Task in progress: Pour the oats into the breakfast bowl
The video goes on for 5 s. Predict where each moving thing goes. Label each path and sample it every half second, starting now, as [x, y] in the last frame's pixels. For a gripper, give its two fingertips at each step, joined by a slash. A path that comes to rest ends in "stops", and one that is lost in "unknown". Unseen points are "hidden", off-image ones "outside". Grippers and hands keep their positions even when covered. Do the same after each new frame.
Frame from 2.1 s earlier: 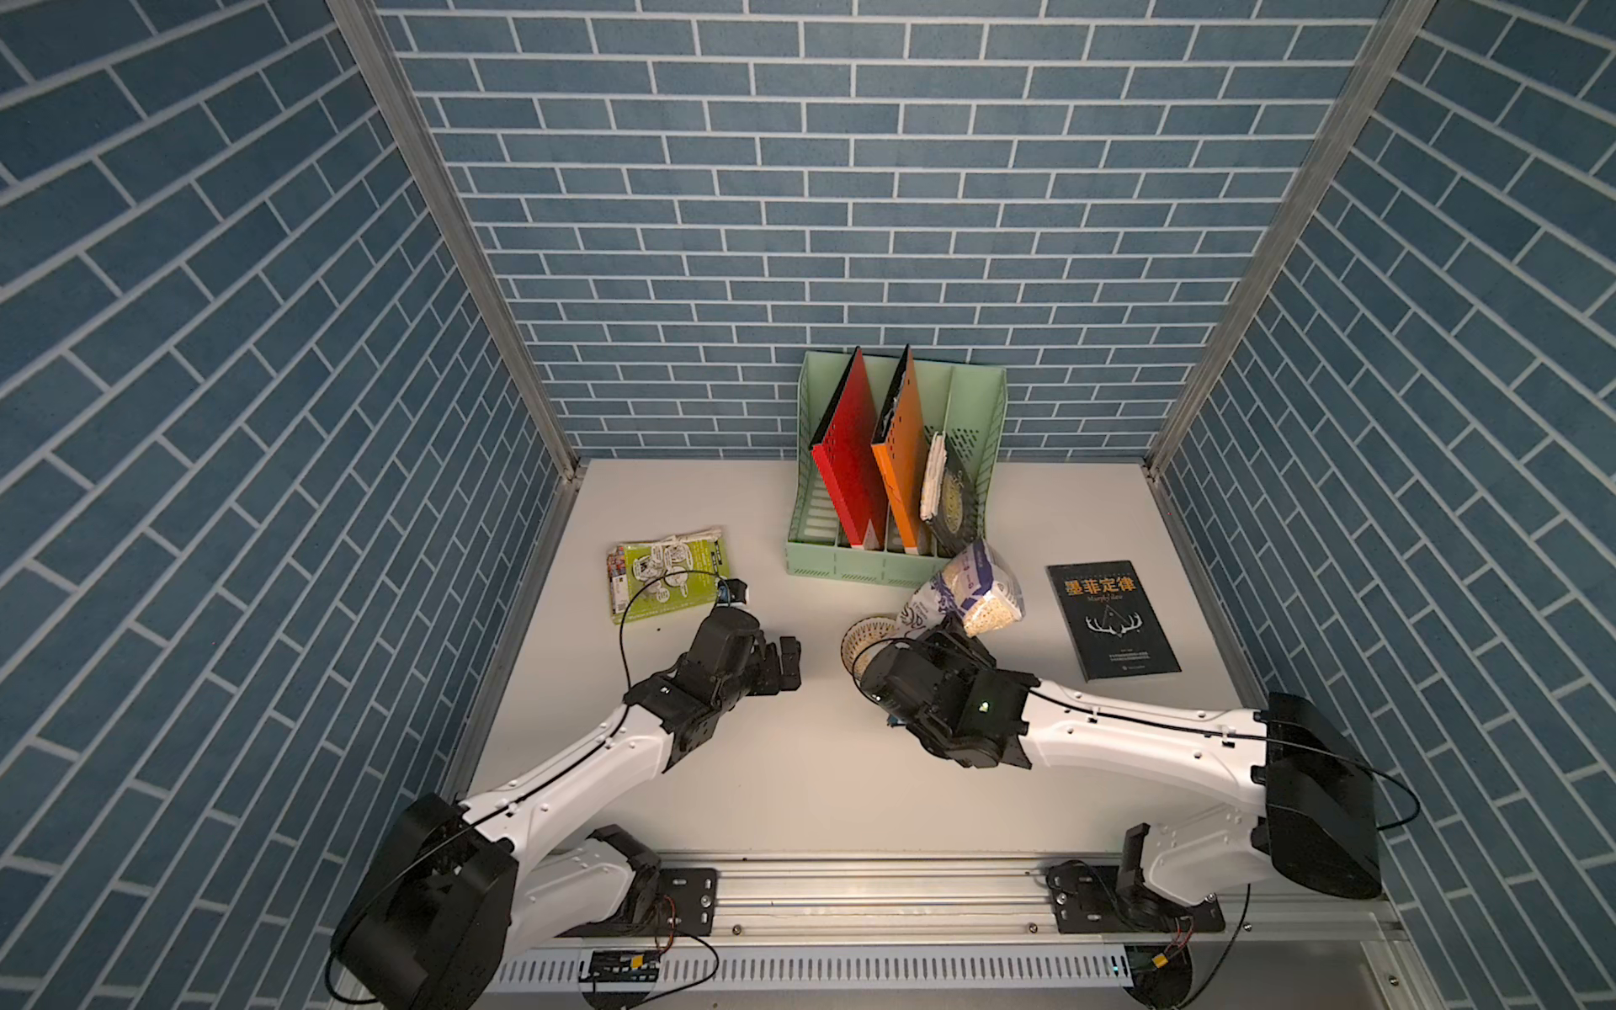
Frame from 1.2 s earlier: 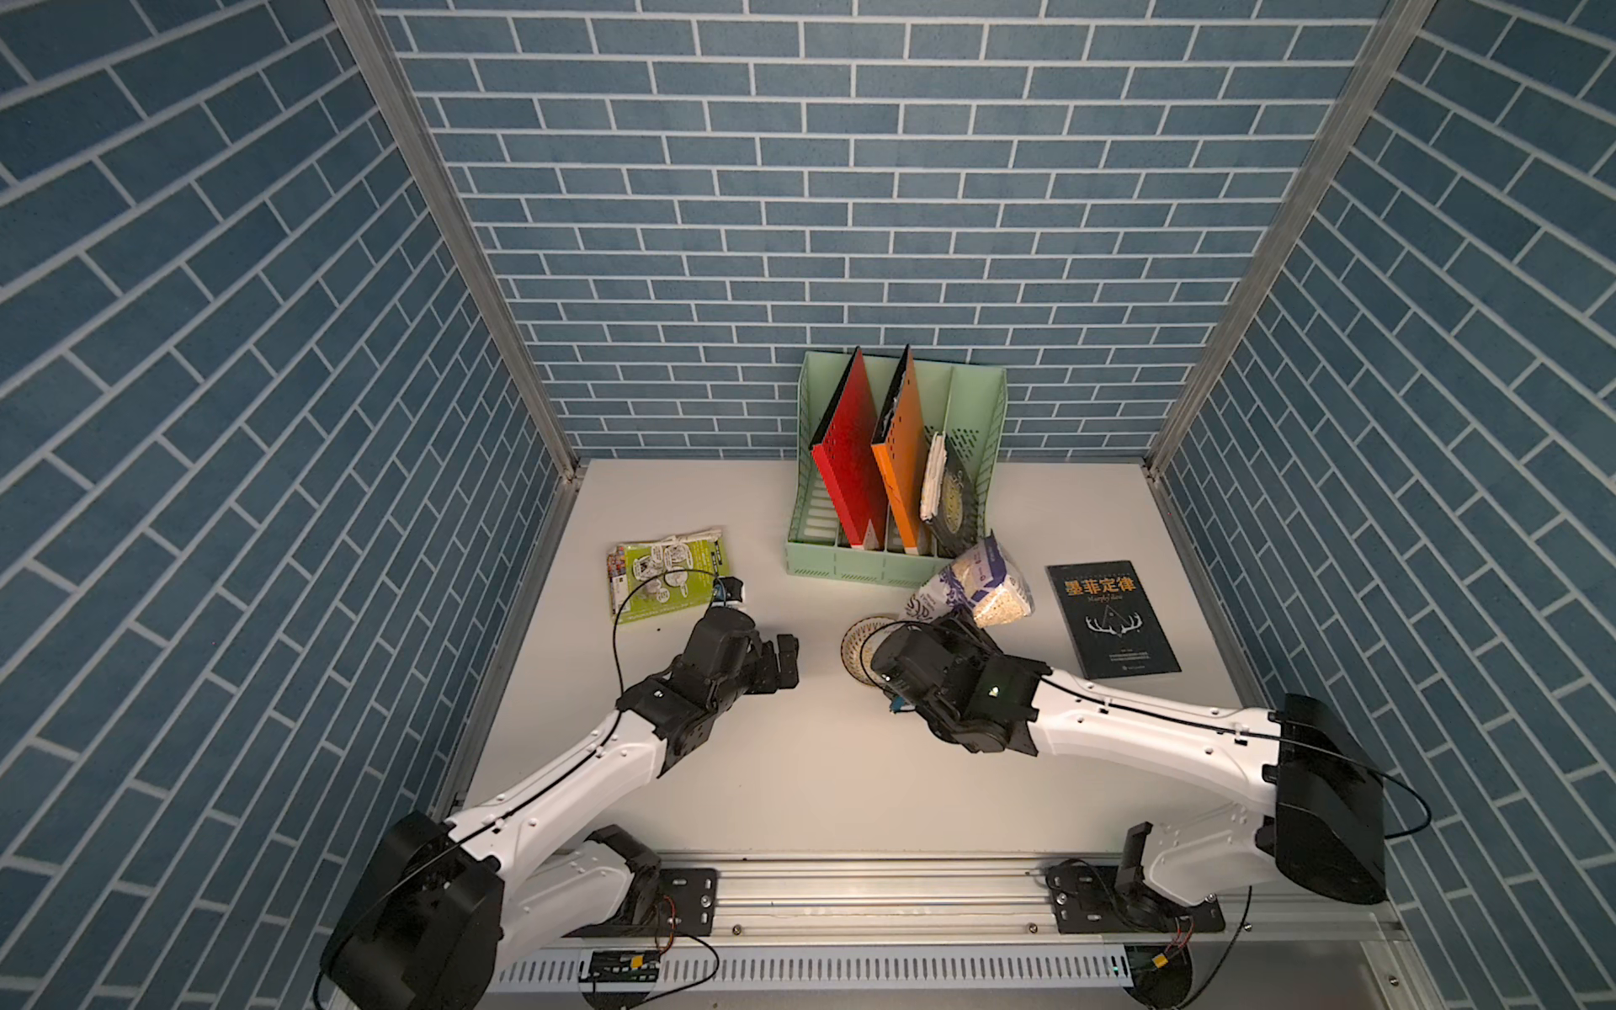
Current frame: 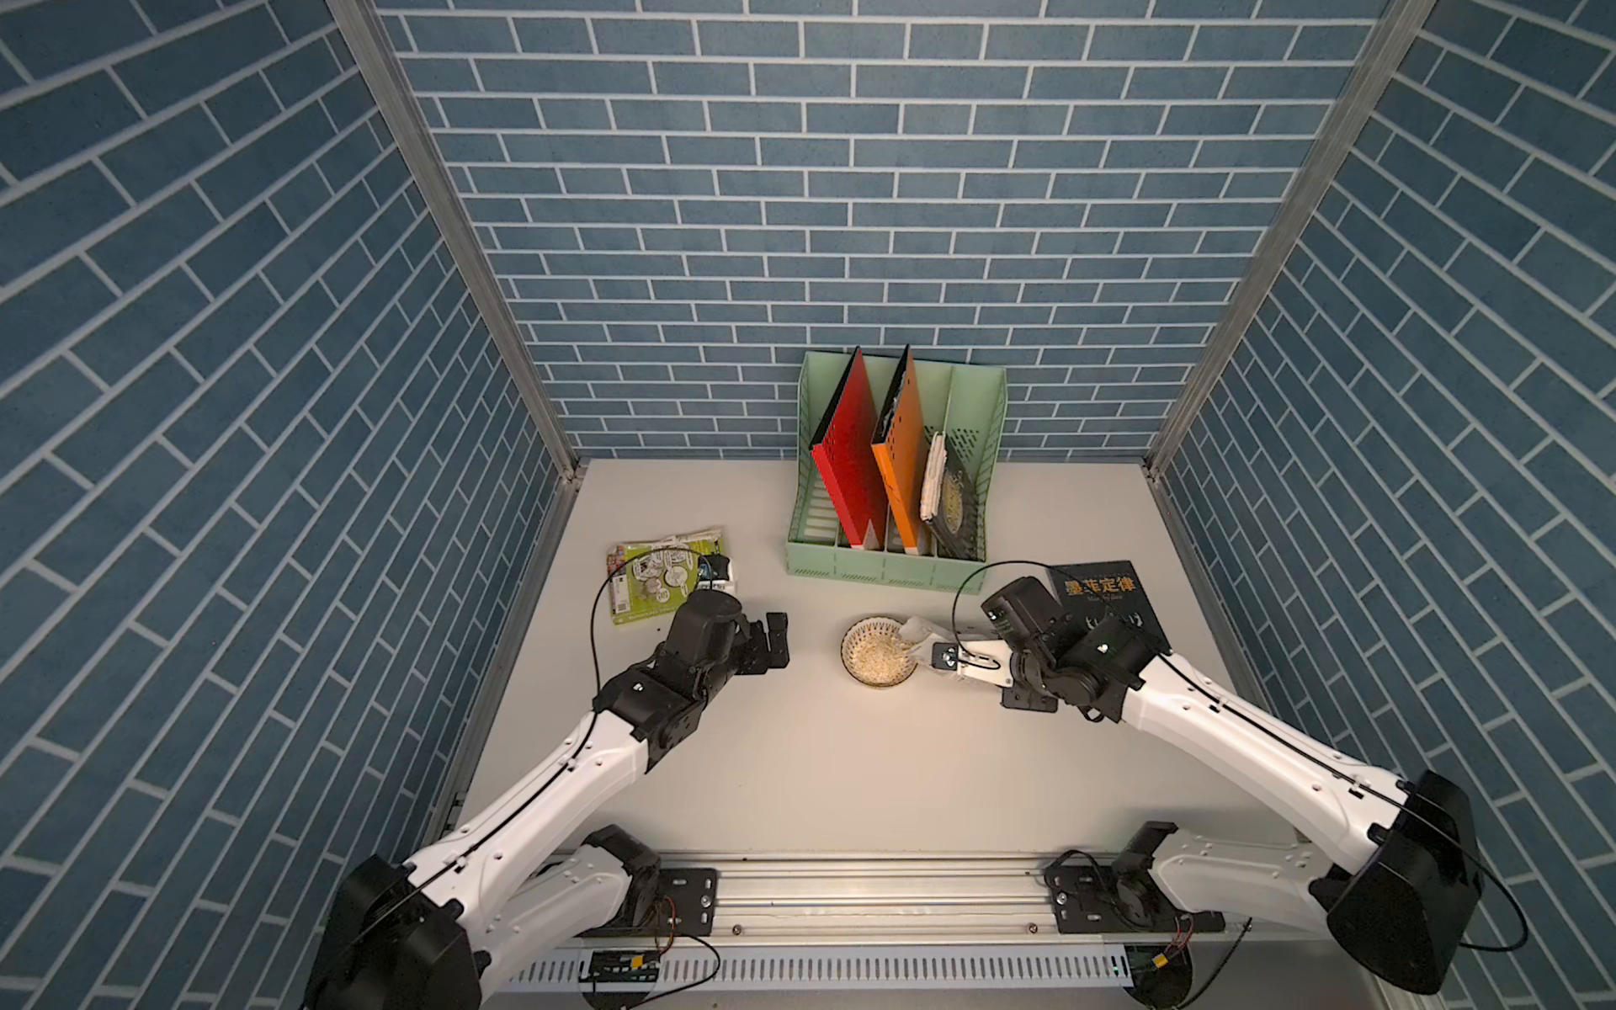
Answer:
white and purple oats bag: [980, 646] [974, 642] [962, 631] [911, 656] [869, 709] [865, 718] stops
robot's left gripper: [721, 620]/[785, 618] [712, 613]/[777, 610] [710, 606]/[774, 602] [720, 594]/[784, 605] [689, 604]/[756, 604] [702, 569]/[771, 597] [780, 614]/[810, 673] [812, 649]/[824, 698] [831, 670]/[834, 685] stops
robot's right gripper: [1005, 667]/[1006, 656] [1012, 665]/[1015, 654] [982, 652]/[987, 641] [927, 681]/[929, 669] [890, 740]/[892, 727] [890, 722]/[902, 668] [894, 706]/[895, 658] [894, 702]/[894, 676] [895, 690]/[895, 688] [886, 686]/[885, 671] [874, 686]/[874, 679]

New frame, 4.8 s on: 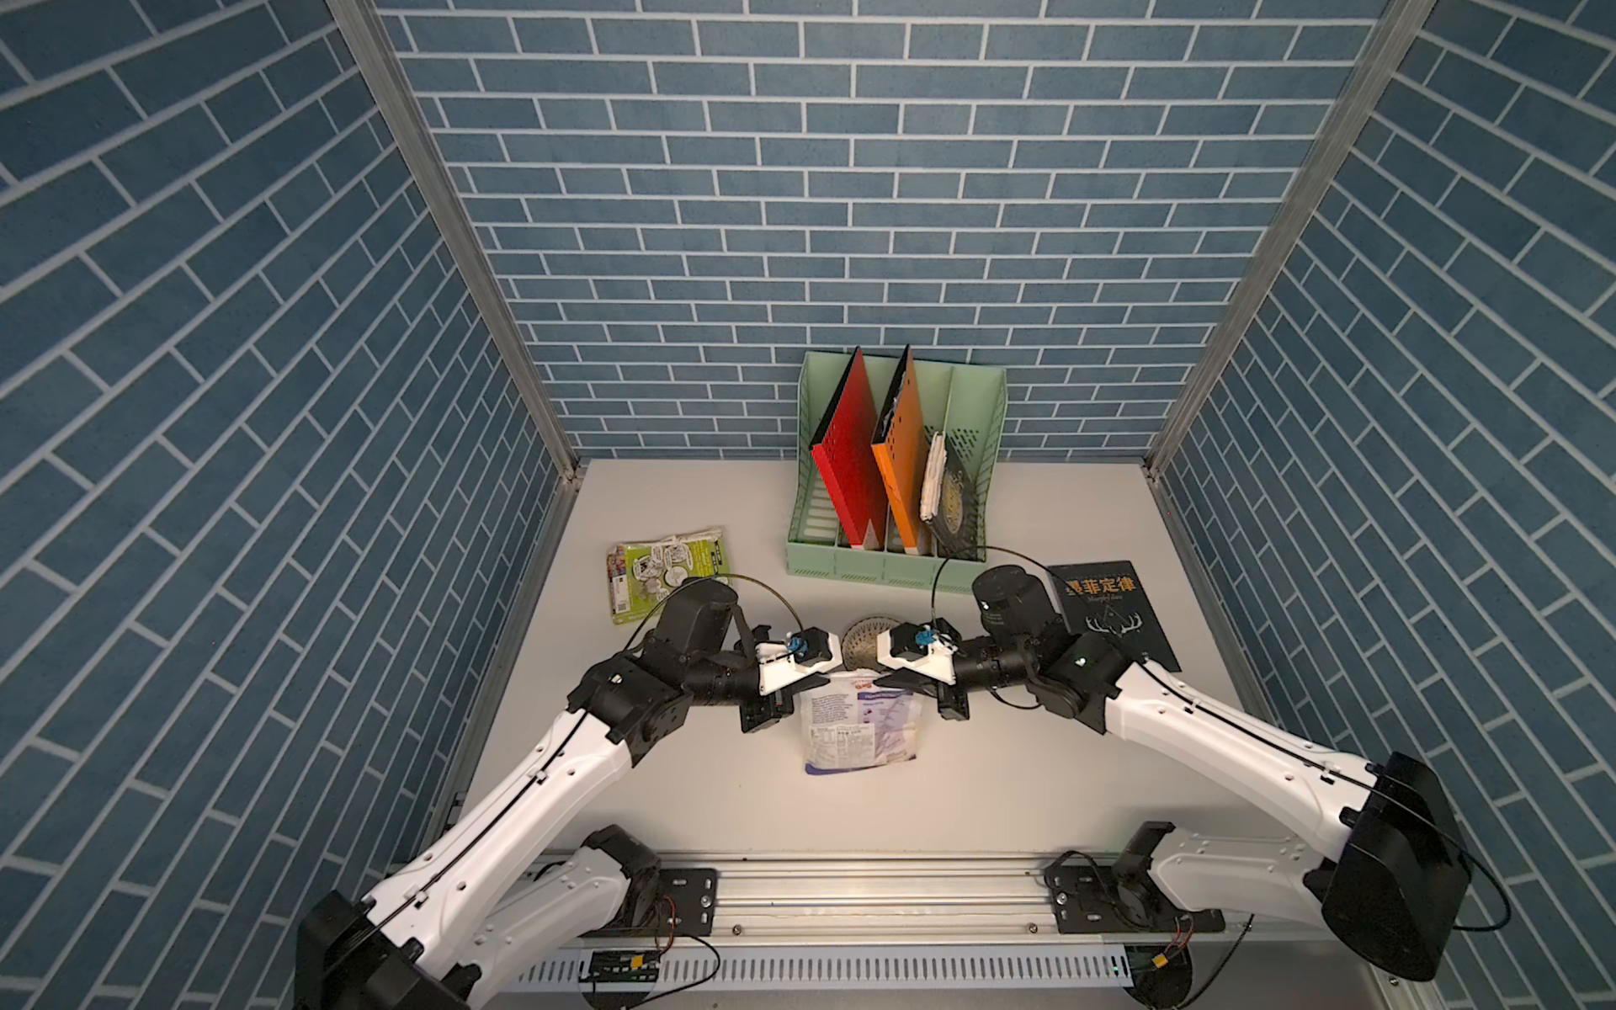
robot's left gripper: [827, 678]/[827, 681] [825, 678]/[825, 681] [822, 675]/[823, 678] [823, 677]/[823, 679] [828, 651]/[835, 688] [849, 672]/[851, 681] [852, 662]/[855, 681] [862, 672]/[863, 673] [848, 649]/[856, 685] [813, 650]/[828, 695] [822, 672]/[823, 677]
robot's right gripper: [875, 683]/[875, 681] [864, 685]/[864, 683] [848, 687]/[848, 685] [873, 676]/[874, 657] [886, 674]/[886, 672] [885, 676]/[885, 674] [884, 676]/[884, 674] [885, 676]/[885, 674] [877, 685]/[878, 662] [855, 680]/[855, 653] [856, 672]/[856, 670]

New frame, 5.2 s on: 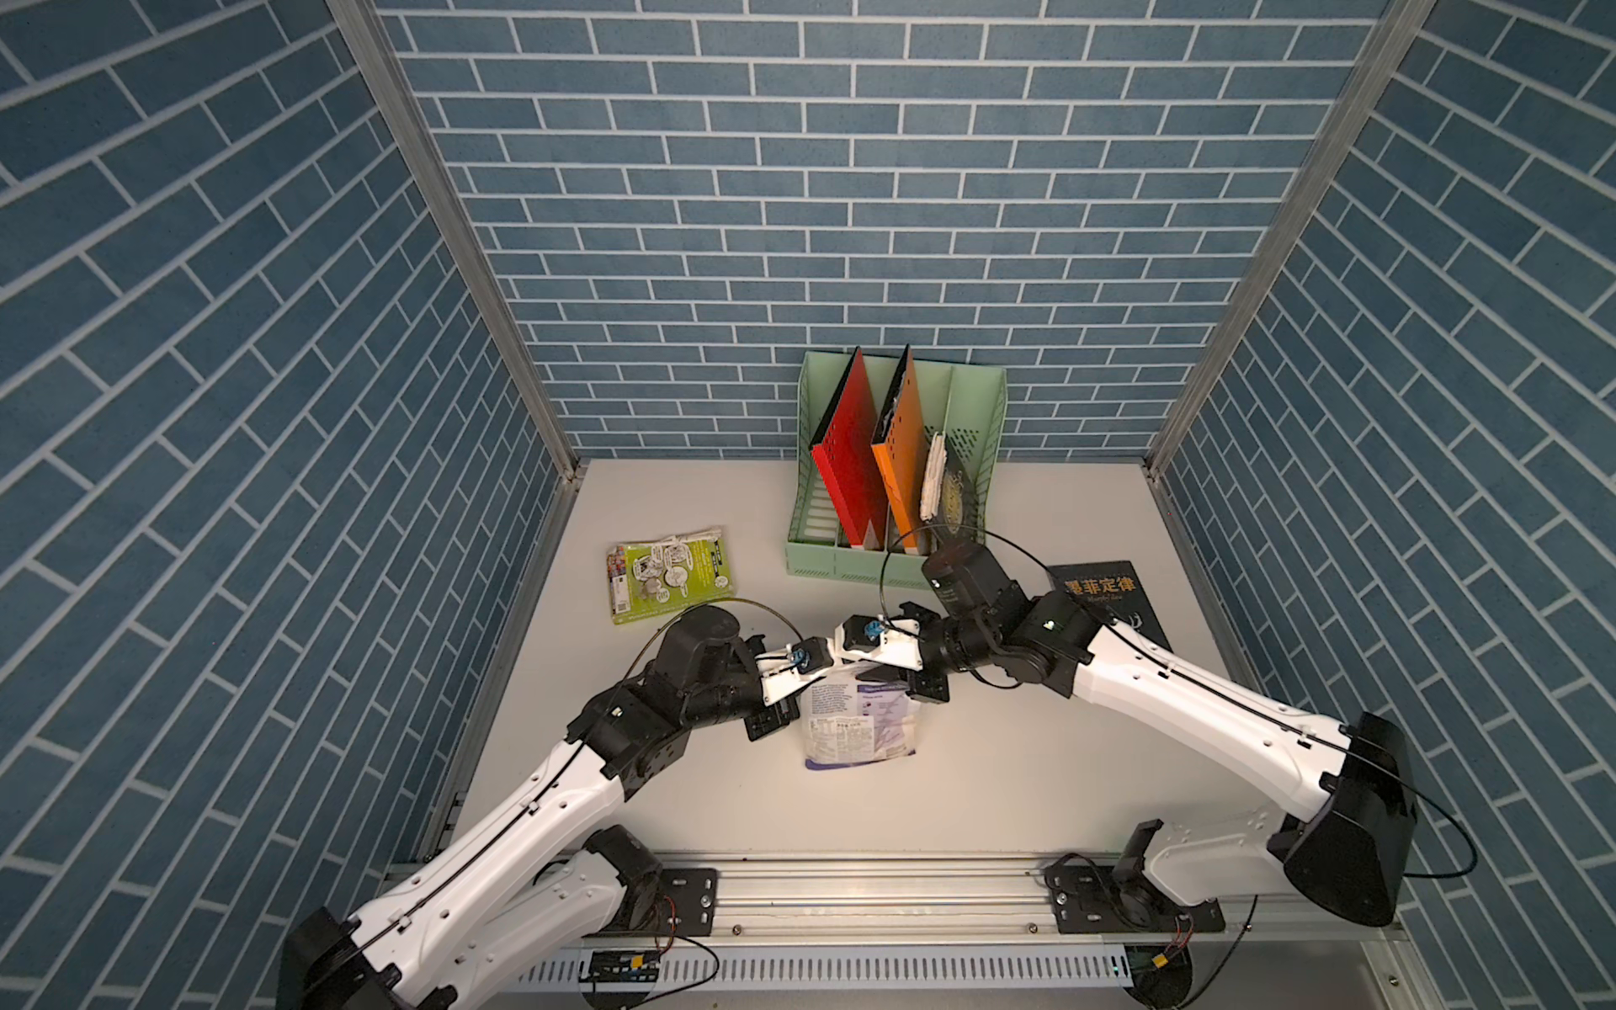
white and purple oats bag: [858, 717] [858, 716] [859, 715] [861, 714] [865, 712] [903, 699] [988, 643] [976, 628] stops
robot's left gripper: [823, 674]/[823, 677] [822, 677]/[823, 679] [823, 678]/[823, 680] [823, 673]/[826, 685] [803, 643]/[823, 692] [778, 631]/[806, 681] [734, 589]/[794, 644] [716, 583]/[785, 619] [633, 584]/[713, 579] [571, 654]/[640, 614] [576, 648]/[642, 616]
robot's right gripper: [859, 680]/[858, 662] [864, 674]/[863, 669] [885, 675]/[885, 660] [904, 680]/[905, 643] [865, 675]/[865, 673] [907, 666]/[907, 664] [1016, 595]/[1017, 593] [988, 589]/[995, 583] [1083, 520]/[1145, 507] [1077, 625]/[1141, 633] [1072, 610]/[1137, 615]

